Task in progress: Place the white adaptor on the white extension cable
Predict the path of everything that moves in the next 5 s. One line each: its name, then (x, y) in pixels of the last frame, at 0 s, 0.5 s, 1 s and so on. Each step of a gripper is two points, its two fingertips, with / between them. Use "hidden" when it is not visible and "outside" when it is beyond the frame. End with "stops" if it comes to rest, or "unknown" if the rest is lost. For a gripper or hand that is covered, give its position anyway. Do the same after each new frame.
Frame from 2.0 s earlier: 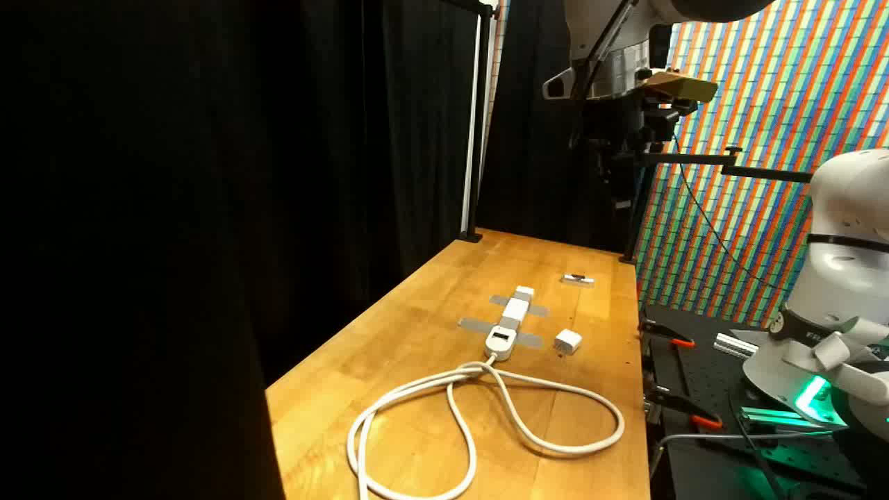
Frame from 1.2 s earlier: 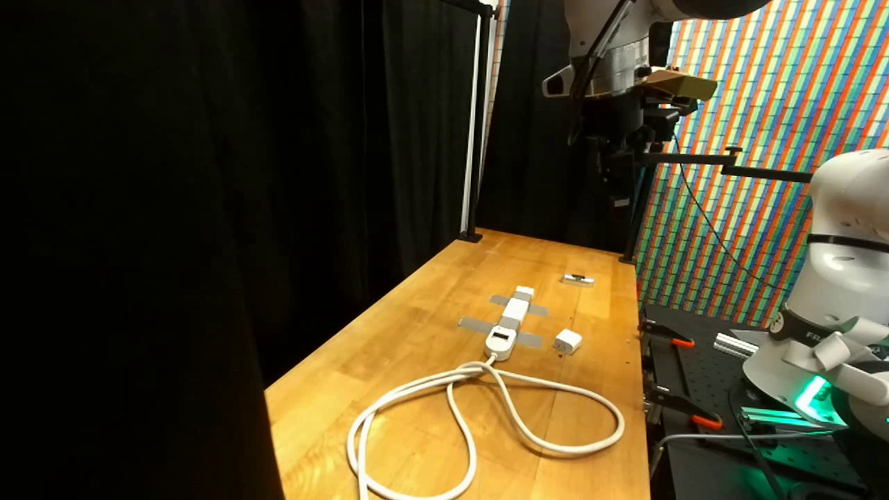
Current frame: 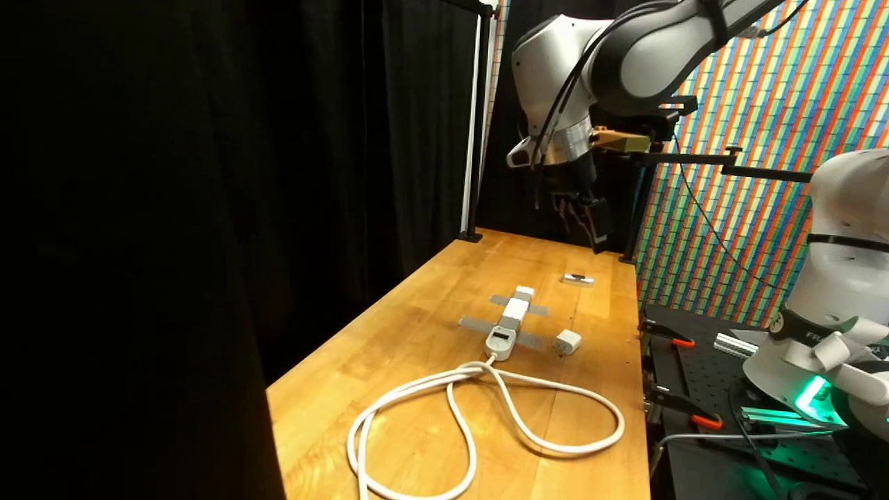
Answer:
white plug adaptor: (568, 342) (568, 342) (568, 342) (566, 340) (559, 334) (556, 332) (556, 332) (556, 332) (563, 326) (577, 298) (562, 264)
gripper: (575, 230)/(599, 249) (553, 285)/(587, 300) (579, 319)/(615, 335) (577, 335)/(609, 351) (564, 325)/(600, 337) (541, 314)/(579, 326) (538, 315)/(577, 325) (546, 328)/(569, 333) (556, 326)/(575, 330) (577, 295)/(595, 298) (560, 255)/(576, 259)

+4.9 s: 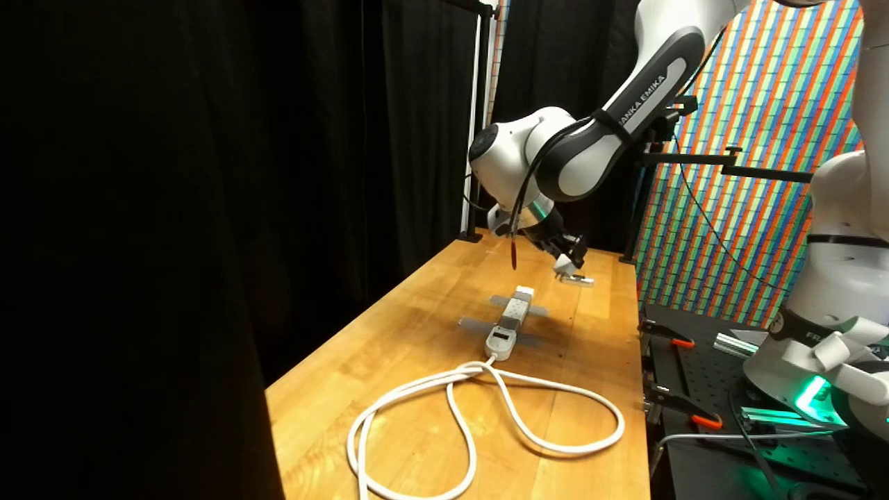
white plug adaptor: (564, 267) (547, 247) hidden hidden hidden hidden hidden hidden hidden hidden hidden
gripper: (562, 260)/(579, 264) (542, 236)/(558, 241) (521, 255)/(537, 260) (512, 262)/(528, 268) (510, 272)/(527, 278) (511, 278)/(528, 283) stops

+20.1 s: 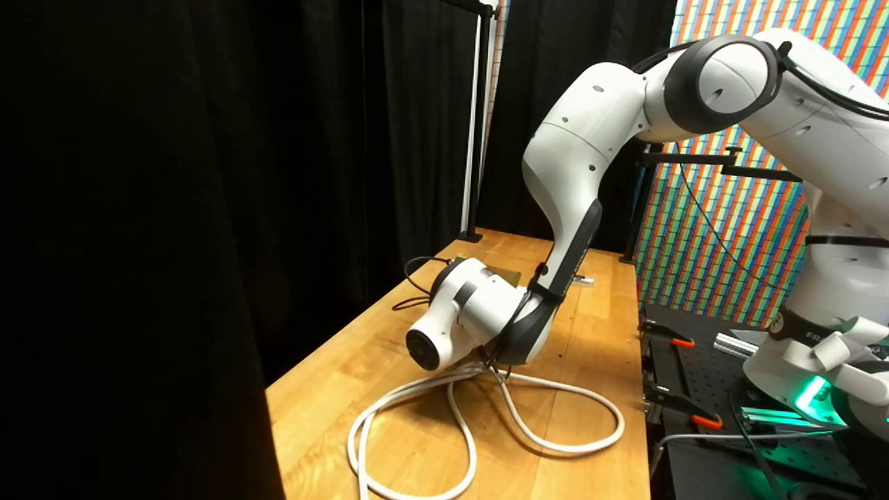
white plug adaptor: hidden hidden (526, 306) (513, 274) (493, 246) (490, 223) (486, 247) (489, 258) (492, 267) (491, 274) (490, 280)
gripper: (509, 288)/(526, 294) (509, 288)/(527, 294) (522, 285)/(538, 291) (514, 258)/(529, 264) (491, 234)/(506, 238) (488, 207)/(503, 210) (479, 235)/(495, 235) (479, 249)/(494, 248) (485, 256)/(500, 255) (489, 265)/(504, 267) (483, 269)/(498, 273)

